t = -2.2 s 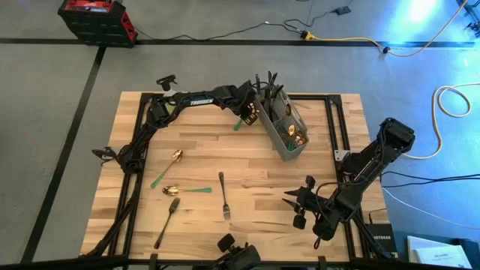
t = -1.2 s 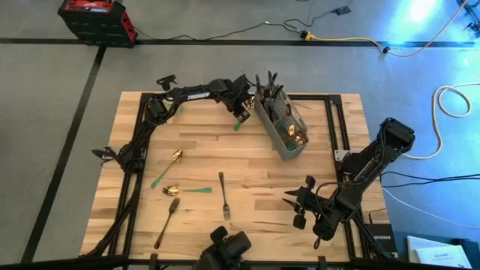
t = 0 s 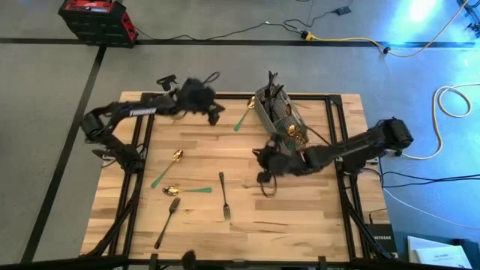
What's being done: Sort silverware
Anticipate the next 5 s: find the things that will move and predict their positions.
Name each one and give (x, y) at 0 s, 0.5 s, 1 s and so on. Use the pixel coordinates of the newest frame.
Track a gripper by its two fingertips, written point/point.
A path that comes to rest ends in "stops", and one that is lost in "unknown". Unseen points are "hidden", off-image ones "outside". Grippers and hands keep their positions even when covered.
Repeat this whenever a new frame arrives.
gold spoon with green handle: (245, 114) (245, 114) (245, 114) (245, 114) (245, 114) (245, 114) hidden hidden (231, 173) (229, 168) (227, 163)
robot's left gripper: (225, 110)/(225, 110) (227, 141)/(227, 141) (214, 136)/(214, 136) (210, 136)/(210, 136) (210, 136)/(210, 136) (210, 137)/(210, 137) (210, 136)/(210, 136) (209, 137)/(209, 137) (208, 137)/(208, 137) (208, 145)/(208, 145) (208, 144)/(208, 144)
robot's right gripper: (253, 150)/(253, 150) (237, 133)/(237, 133) (237, 127)/(237, 127) (237, 128)/(237, 128) (237, 130)/(237, 130) (238, 134)/(238, 134) (232, 153)/(232, 153) (231, 185)/(231, 185) (230, 184)/(230, 184) (228, 155)/(228, 155) (234, 155)/(234, 155)

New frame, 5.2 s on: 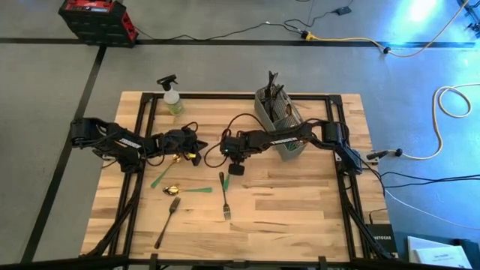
robot's left gripper: (208, 145)/(208, 145) (208, 145)/(208, 145) (207, 145)/(207, 145) (204, 142)/(204, 142) (200, 146)/(200, 146) (200, 157)/(200, 157) (201, 159)/(201, 159) (199, 183)/(199, 183) (199, 178)/(200, 183) (205, 181)/(205, 193) (218, 178)/(218, 189)

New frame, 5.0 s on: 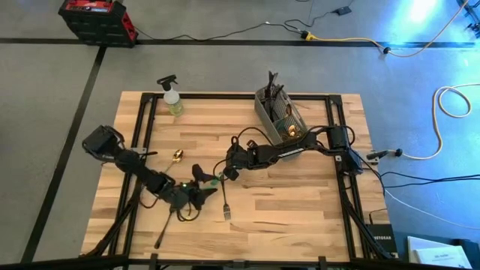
gold spoon with green handle: (228, 162) (228, 162) (228, 162) (225, 163) (225, 166) (240, 167) (249, 166) (253, 167) (257, 165) (265, 161) (274, 156)
robot's left gripper: (218, 178)/(218, 189) (221, 174)/(220, 181) (221, 176)/(221, 176) (220, 175)/(220, 175) (220, 173)/(220, 173) (236, 177)/(236, 177) (242, 181)/(242, 181) (244, 179)/(244, 179) (244, 178)/(244, 178) (244, 179)/(244, 179) (240, 170)/(243, 176)
robot's right gripper: (234, 158)/(234, 158) (234, 158)/(234, 158) (234, 158)/(234, 158) (234, 156)/(234, 155) (243, 173)/(246, 169) (246, 197)/(247, 196) (254, 181)/(254, 181) (250, 174)/(252, 169) (250, 168)/(250, 168) (251, 167)/(251, 167) (254, 164)/(254, 164)

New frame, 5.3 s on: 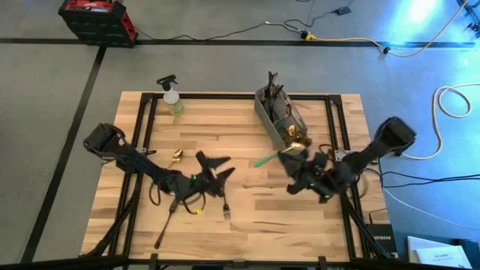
gold spoon with green handle: (279, 154) (287, 123) (279, 120) (279, 124) stops
dark metal fork: (224, 197) (224, 197) (224, 197) (224, 197) (224, 197) (224, 197) (224, 197) (237, 185) (260, 149) (267, 99) (268, 99)
robot's left gripper: (231, 159)/(235, 168) (229, 155)/(230, 164) (228, 158)/(230, 168) (227, 158)/(229, 167) (232, 172)/(230, 183) (232, 183)/(225, 191) (231, 193)/(223, 197) (235, 186)/(235, 186) (262, 153)/(262, 153) (269, 93)/(269, 93) (272, 99)/(272, 99)
robot's right gripper: (278, 152)/(278, 152) (291, 112)/(291, 112) (278, 111)/(278, 111) (282, 119)/(283, 118) (275, 123)/(284, 116) (276, 168)/(281, 156) (284, 191)/(288, 178) (283, 192)/(287, 179) (301, 224)/(301, 210) (302, 220)/(302, 205) (297, 220)/(298, 206)

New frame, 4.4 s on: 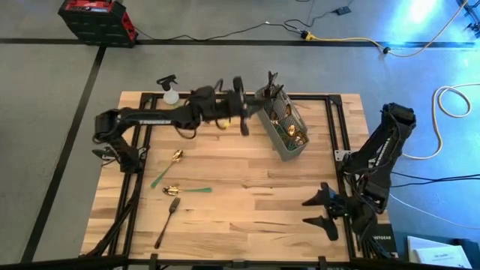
dark metal fork: (167, 222) (167, 222) (167, 222) (167, 222) (167, 222) (167, 222) (167, 222) (167, 222) (168, 217) (183, 189) (214, 138)
robot's left gripper: (268, 101)/(268, 101) (272, 96)/(272, 96) (272, 99)/(272, 100) (244, 55)/(245, 69) (202, 135)/(191, 157) (168, 204)/(167, 217) (168, 210)/(176, 217) (168, 210)/(178, 218) (172, 204)/(180, 212) (177, 216)/(177, 216) (213, 182)/(213, 182)
robot's right gripper: (303, 220)/(302, 206) (298, 220)/(298, 205) (295, 222)/(297, 207) (295, 223)/(296, 208) (283, 206)/(286, 193) (263, 199)/(268, 187) (259, 198)/(265, 186) (257, 192)/(263, 180) (257, 192)/(263, 181) (260, 200)/(265, 188) (275, 220)/(277, 207)

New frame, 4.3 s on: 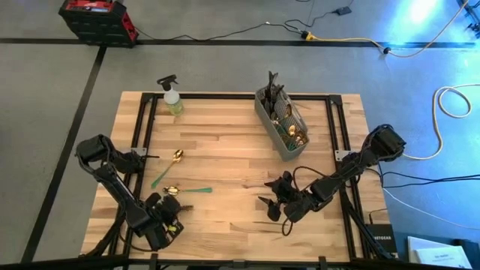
dark metal fork: (170, 210) (202, 158) (233, 107) (260, 69) (267, 86) (271, 96) stops
robot's left gripper: (175, 212)/(176, 213) (194, 204)/(194, 204) (252, 121)/(252, 121) (276, 75)/(276, 75) (282, 86)/(282, 86) (275, 97)/(275, 97) (274, 92)/(276, 99) (222, 73)/(214, 95) (187, 157)/(186, 173) (189, 179)/(191, 193) (176, 181)/(178, 194)
robot's right gripper: (259, 197)/(264, 185) (266, 211)/(270, 198) (280, 227)/(282, 214) (278, 224)/(281, 211) (278, 221)/(281, 208) (277, 217)/(281, 205) (276, 219)/(279, 206) (275, 217)/(278, 204) (253, 208)/(255, 195) (215, 208)/(212, 193) (186, 195)/(185, 182)

